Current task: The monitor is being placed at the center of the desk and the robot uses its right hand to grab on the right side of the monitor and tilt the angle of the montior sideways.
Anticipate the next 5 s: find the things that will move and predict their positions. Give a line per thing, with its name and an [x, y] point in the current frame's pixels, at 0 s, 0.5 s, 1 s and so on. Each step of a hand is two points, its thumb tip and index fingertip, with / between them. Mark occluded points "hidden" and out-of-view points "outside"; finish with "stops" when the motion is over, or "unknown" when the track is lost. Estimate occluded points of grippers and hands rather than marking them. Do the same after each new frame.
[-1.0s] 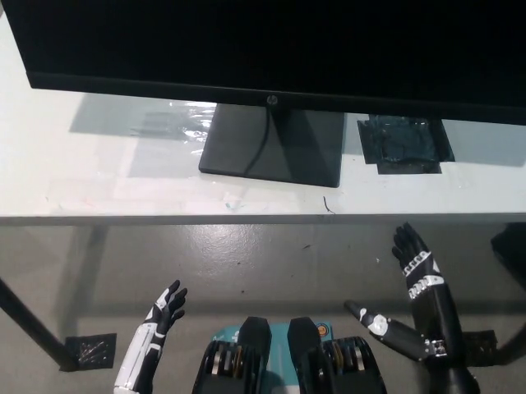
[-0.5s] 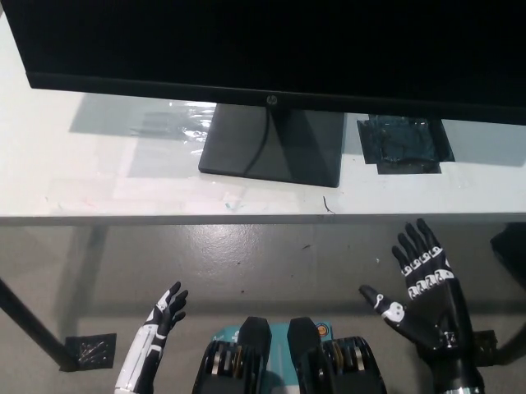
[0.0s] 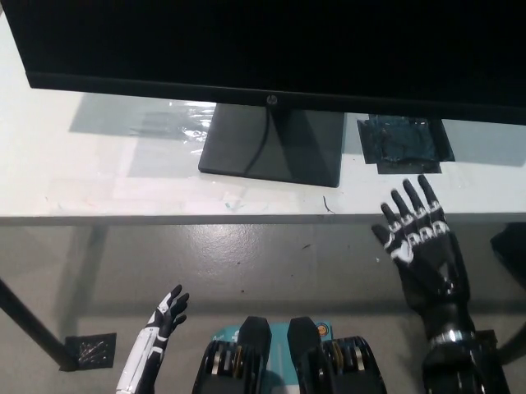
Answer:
black HP monitor: [275, 64] [275, 64] [275, 64] [275, 64] [275, 64] [270, 62] [268, 58] stops
left robot hand: [169, 313]/[181, 286] [171, 317]/[183, 290] [173, 319]/[184, 293] [173, 320]/[186, 293] [174, 321]/[187, 295] [174, 322]/[187, 295] stops
right robot hand: [374, 227]/[421, 176] [393, 175]/[415, 153] [396, 170]/[384, 131] [394, 158]/[382, 130] [404, 144]/[392, 116] [399, 137]/[387, 111] [402, 126]/[388, 100] [404, 118]/[388, 94] [399, 107]/[384, 85] [420, 85]/[407, 57] [468, 206]/[474, 158]

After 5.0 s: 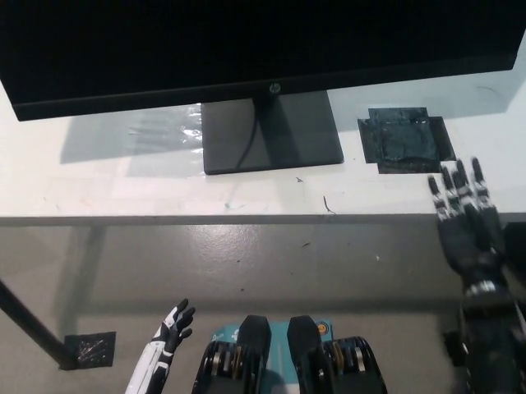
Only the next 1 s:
right robot hand: [468, 206]/[474, 158] [485, 263]/[516, 216] [413, 316]/[468, 230]

